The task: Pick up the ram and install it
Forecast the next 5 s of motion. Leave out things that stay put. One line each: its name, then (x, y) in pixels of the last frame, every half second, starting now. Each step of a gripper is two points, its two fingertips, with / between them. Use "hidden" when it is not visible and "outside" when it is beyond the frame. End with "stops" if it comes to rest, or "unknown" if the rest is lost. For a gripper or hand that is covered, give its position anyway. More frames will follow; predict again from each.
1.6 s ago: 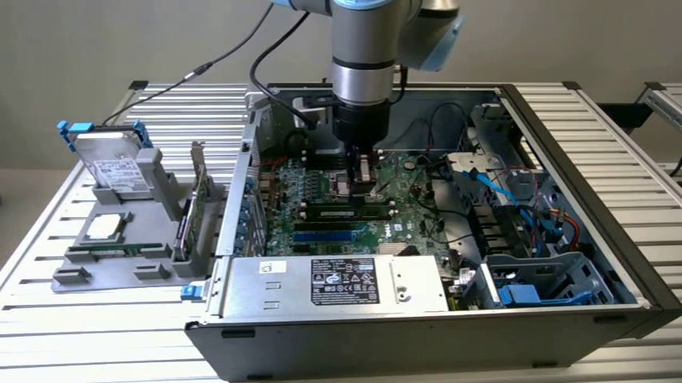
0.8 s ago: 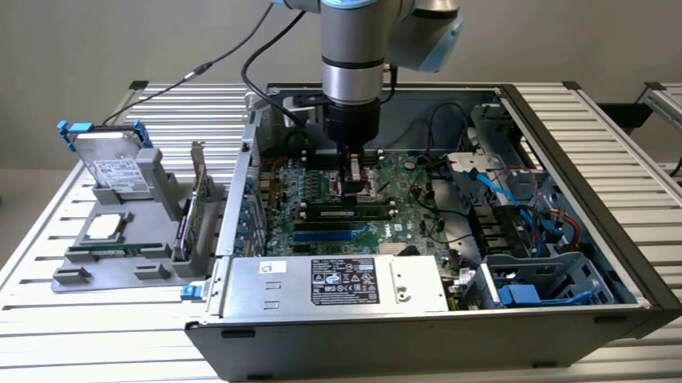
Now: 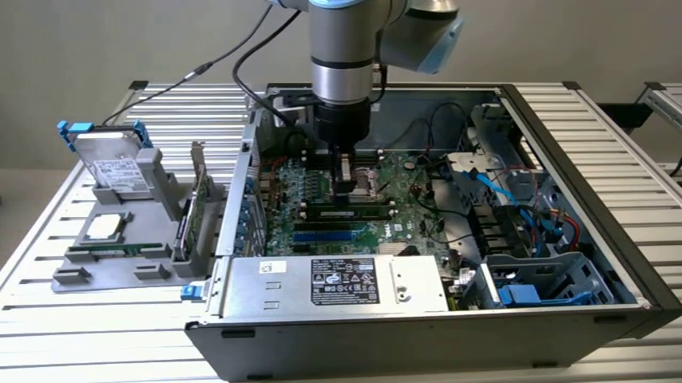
gripper: (340, 203)/(340, 203) (339, 203)/(339, 203) (340, 204)/(340, 204) (340, 205)/(340, 205) (340, 204)/(340, 204) (342, 200)/(342, 200) (348, 201)/(348, 201) (356, 201)/(356, 201) stops

